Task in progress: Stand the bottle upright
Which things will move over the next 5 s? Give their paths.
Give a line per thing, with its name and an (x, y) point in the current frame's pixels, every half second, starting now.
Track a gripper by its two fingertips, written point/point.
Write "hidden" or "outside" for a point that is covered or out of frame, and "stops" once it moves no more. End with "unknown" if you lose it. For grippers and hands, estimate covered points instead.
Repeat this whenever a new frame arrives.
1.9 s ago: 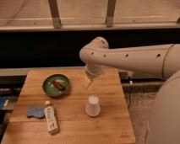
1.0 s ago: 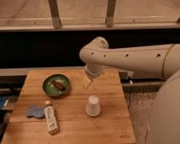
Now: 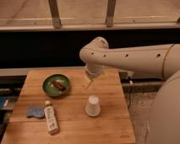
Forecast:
robot's right gripper: (85, 88)/(100, 75) (85, 88)/(100, 75) (82, 86)/(95, 73) (65, 86)/(78, 72) (56, 90)/(71, 76) (59, 94)/(74, 80) (55, 106)/(70, 92) (50, 110)/(65, 95) (44, 112)/(59, 97) (42, 113)/(56, 97) (39, 115)/(54, 101)

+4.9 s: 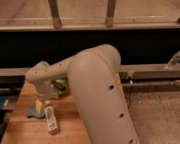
white labelled bottle: (51, 118) (51, 118) (51, 118) (51, 118) (51, 118) (51, 118) (52, 118) (54, 117) (55, 115) (54, 113) (53, 111)
robot's right gripper: (40, 115)/(54, 100) (39, 117)/(53, 102) (37, 117)/(52, 103) (35, 117)/(50, 103) (35, 116)/(50, 103) (35, 114)/(50, 101) (39, 113)/(51, 103) (43, 109)/(46, 107) (43, 108)/(44, 107) (43, 106)/(44, 105) (40, 106)/(41, 105)

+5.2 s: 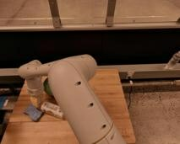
white labelled bottle: (52, 110) (52, 108) (53, 108) (53, 108) (53, 107) (53, 106) (52, 98) (52, 95) (47, 95) (37, 94) (32, 92)
robot's right gripper: (38, 105)/(39, 105) (38, 105)/(38, 104) (39, 104)/(39, 103) (39, 103)/(40, 102) (39, 103)/(40, 102) (39, 100)/(40, 99) (40, 90)/(41, 89) (40, 85)/(41, 84) (35, 86)/(36, 85) (24, 86)/(25, 85) (19, 83)/(19, 82)

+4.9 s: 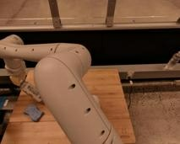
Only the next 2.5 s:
white labelled bottle: (31, 91) (35, 93) (40, 94) (36, 92) (33, 91) (33, 90)
robot's right gripper: (19, 83)/(20, 82) (21, 83)/(22, 82) (27, 86)/(27, 85) (24, 84)/(25, 83) (20, 82)/(21, 81) (21, 81)/(22, 80)

